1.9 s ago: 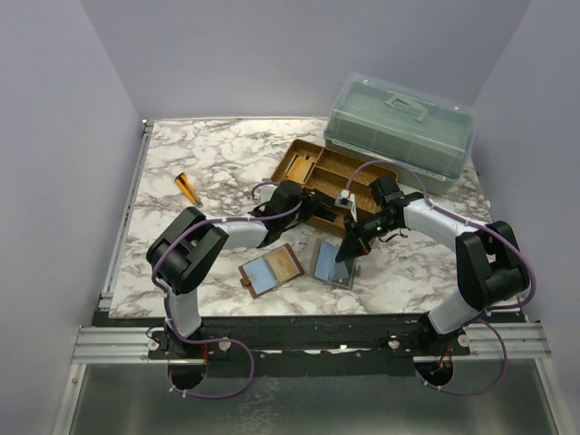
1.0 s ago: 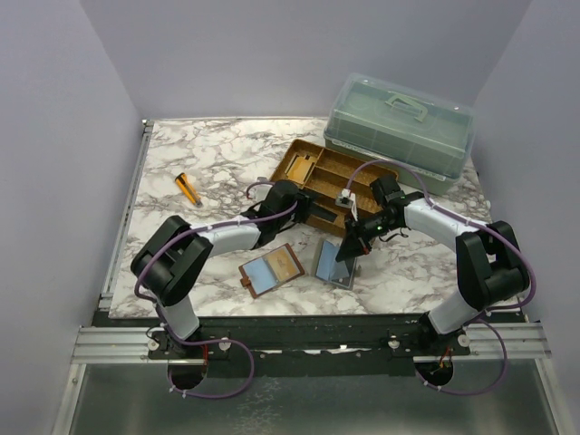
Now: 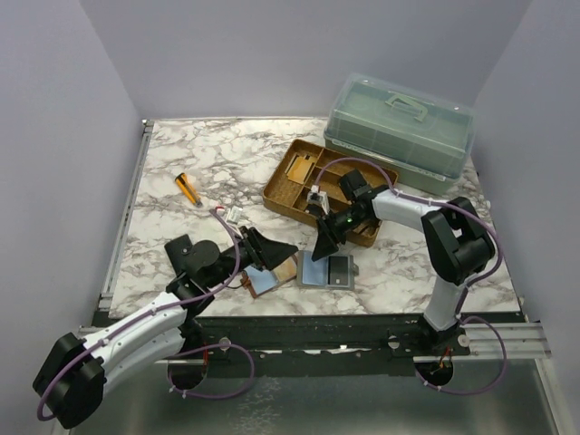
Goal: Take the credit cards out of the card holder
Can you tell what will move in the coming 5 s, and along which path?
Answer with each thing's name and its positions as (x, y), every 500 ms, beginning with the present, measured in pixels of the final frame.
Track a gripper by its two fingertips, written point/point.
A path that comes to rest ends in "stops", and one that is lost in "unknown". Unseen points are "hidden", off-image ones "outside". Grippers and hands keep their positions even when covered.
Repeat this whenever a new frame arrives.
robot's left gripper: (289, 245)/(297, 247) (320, 266)/(329, 269) (325, 274)/(333, 274) (322, 271)/(332, 271) (316, 268)/(324, 266) (313, 267)/(321, 264) (315, 267)/(322, 264) (313, 267)/(318, 265) stops
robot's right gripper: (312, 259)/(314, 254) (315, 262)/(315, 261) (336, 261)/(337, 258) (342, 265)/(345, 259) (342, 269)/(347, 262) (336, 267)/(341, 261) (333, 261)/(336, 257) (337, 257)/(342, 252) (336, 258)/(339, 255) (333, 262)/(339, 258) (333, 263)/(340, 258)

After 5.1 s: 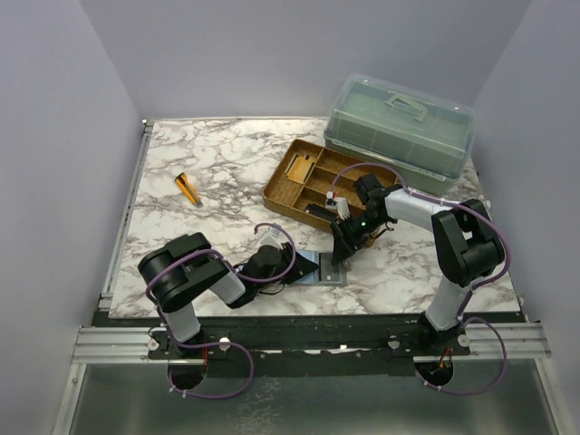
grey card holder: (320, 268) (320, 268) (320, 268) (320, 268) (314, 268) (307, 267) (302, 267) stops
robot's left gripper: (314, 266)/(316, 265) (314, 266)/(317, 265) (314, 266)/(317, 265) (314, 266)/(317, 265) (311, 267)/(313, 265) (299, 266)/(301, 264) (292, 264)/(295, 261) (289, 262)/(295, 258) (296, 262)/(302, 258) stops
robot's right gripper: (333, 263)/(340, 258) (333, 263)/(341, 258) (334, 264)/(341, 258) (333, 263)/(341, 259) (335, 261)/(344, 253) (329, 263)/(336, 255) (314, 248)/(321, 238) (306, 263)/(314, 255) stops

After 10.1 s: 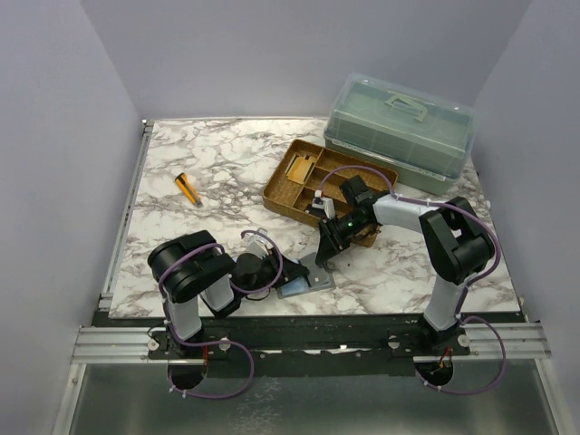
robot's left gripper: (305, 270)/(308, 268) (304, 270)/(307, 269) (304, 270)/(307, 269) (303, 266)/(306, 264) (301, 265)/(305, 264) (302, 265)/(305, 263) (301, 267)/(305, 265) (299, 267)/(303, 264) (290, 253)/(300, 251) (262, 243)/(277, 240) (277, 249)/(299, 251)
robot's right gripper: (315, 263)/(318, 261) (312, 260)/(317, 258) (311, 259)/(317, 258) (313, 261)/(319, 258) (313, 259)/(320, 256) (313, 262)/(320, 258) (313, 262)/(320, 258) (315, 262)/(321, 257) (324, 266)/(324, 255) (328, 251)/(325, 233) (340, 272)/(332, 252)

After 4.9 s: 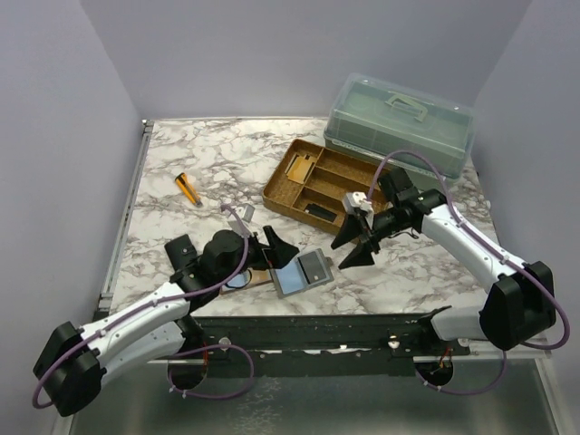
robot's left gripper: (275, 249)/(297, 249) (289, 241)/(310, 244) (299, 243)/(313, 245) (291, 248)/(304, 247) (290, 260)/(297, 256) (295, 261)/(301, 257) (297, 266)/(303, 261) (298, 265)/(303, 260) (301, 265)/(304, 261) stops
robot's right gripper: (339, 266)/(331, 246) (340, 288)/(329, 264) (333, 288)/(325, 269) (318, 269)/(316, 253) (309, 257)/(313, 248) (312, 265)/(320, 256) stops

